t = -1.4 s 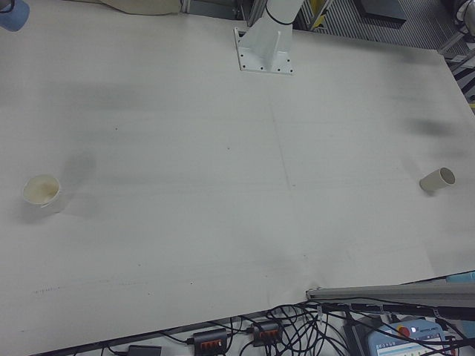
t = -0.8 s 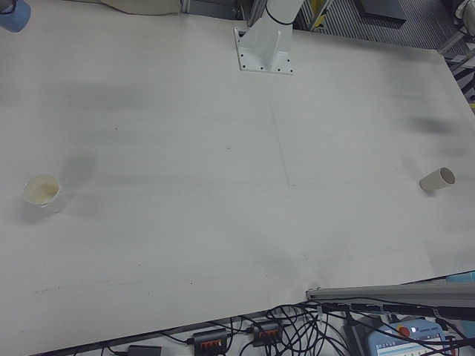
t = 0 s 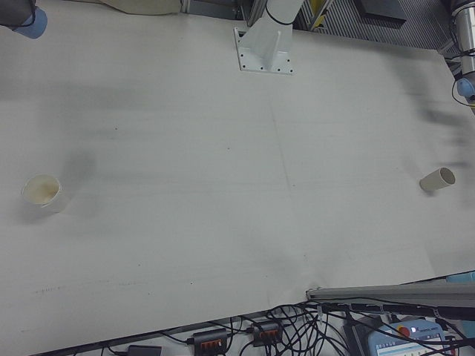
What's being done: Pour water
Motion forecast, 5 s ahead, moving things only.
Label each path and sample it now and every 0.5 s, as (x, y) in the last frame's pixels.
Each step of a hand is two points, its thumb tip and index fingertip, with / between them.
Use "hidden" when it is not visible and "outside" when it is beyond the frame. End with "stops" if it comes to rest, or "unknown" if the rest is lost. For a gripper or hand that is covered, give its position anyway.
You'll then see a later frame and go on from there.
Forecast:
left robot hand: outside outside outside (5, 108)/(0, 152) (8, 110)/(0, 154) (9, 111)/(0, 156) (11, 112)/(0, 157) stops
right robot hand: outside outside outside (459, 155)/(474, 189) (456, 147)/(474, 189) (449, 151)/(474, 194) (443, 156)/(472, 196) (438, 161)/(469, 199) (434, 165)/(467, 201) (431, 166)/(463, 203) (427, 167)/(451, 200)

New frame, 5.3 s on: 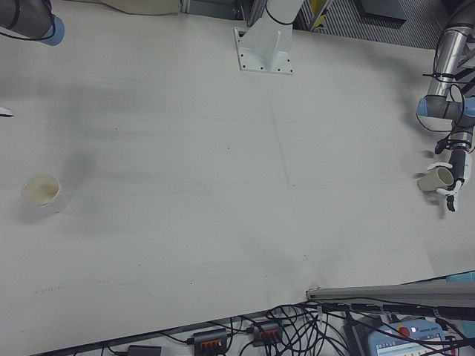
white stacked paper cup: (43, 194) (43, 194) (43, 194) (43, 194) (43, 194) (43, 194) (55, 189) (74, 182) (90, 170) (105, 151) (125, 135)
beige cylindrical cup: (435, 179) (437, 178) (439, 176) (442, 175) (446, 174) (451, 173) (453, 172) (454, 170) (449, 170) (440, 173) (418, 172)
left robot hand: (14, 115)/(0, 160) outside outside outside outside (45, 167)/(0, 215) (56, 166)/(25, 208) (71, 165)/(62, 197) (85, 156)/(88, 184) (96, 140)/(102, 169) (113, 124)/(121, 154)
right robot hand: (427, 169)/(436, 191) (429, 169)/(439, 189) (430, 170)/(441, 187) (432, 169)/(444, 186) (436, 168)/(449, 185) (441, 167)/(454, 184) (443, 165)/(456, 182) (444, 163)/(457, 180) (439, 164)/(452, 180) (429, 166)/(443, 183) (408, 165)/(420, 183)

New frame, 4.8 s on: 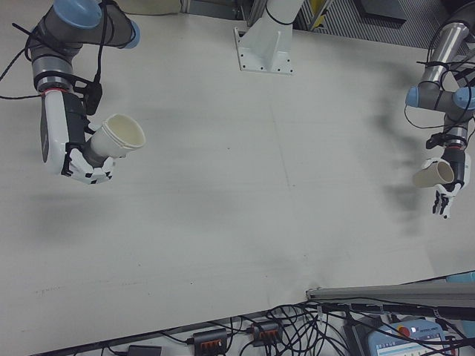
white stacked paper cup: (115, 139) (145, 125) (175, 112) (215, 118) (252, 124) (274, 127) (260, 119) (200, 99) (141, 79) (25, 146) hidden
beige cylindrical cup: (433, 174) (389, 168) (345, 161) (313, 147) (287, 137) (296, 143) (317, 151) (354, 163) (391, 174) (426, 175) (437, 174)
left robot hand: (104, 129)/(112, 159) (130, 113)/(140, 145) (157, 99)/(169, 132) (199, 109)/(210, 136) (239, 119)/(249, 140) (263, 123)/(273, 142) (249, 114)/(257, 137) (187, 89)/(193, 121) (125, 65)/(129, 105) (21, 130)/(22, 168) (3, 161)/(0, 194)
right robot hand: (422, 168)/(436, 185) (379, 160)/(388, 178) (336, 151)/(341, 170) (303, 136)/(306, 157) (277, 124)/(277, 145) (289, 129)/(287, 152) (311, 138)/(310, 161) (346, 151)/(350, 173) (380, 164)/(391, 184) (416, 167)/(429, 185) (426, 168)/(440, 184)

